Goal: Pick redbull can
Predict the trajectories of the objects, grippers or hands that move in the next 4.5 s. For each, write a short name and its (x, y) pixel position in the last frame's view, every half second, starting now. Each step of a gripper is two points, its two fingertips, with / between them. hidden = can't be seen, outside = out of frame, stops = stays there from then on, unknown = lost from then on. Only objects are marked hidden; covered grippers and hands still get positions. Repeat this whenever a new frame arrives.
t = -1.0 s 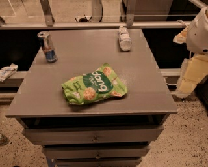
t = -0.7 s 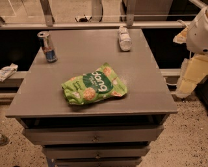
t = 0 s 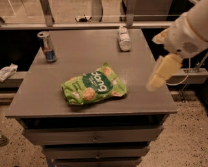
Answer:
robot gripper: (150, 89)/(153, 40) (120, 80)/(129, 36) (97, 75)/(110, 35) (89, 74)/(102, 34) (66, 70)/(81, 34) (46, 65)/(63, 33) (34, 60)/(51, 33) (32, 56)/(46, 35) (33, 52)/(41, 39) (38, 46)/(43, 38)

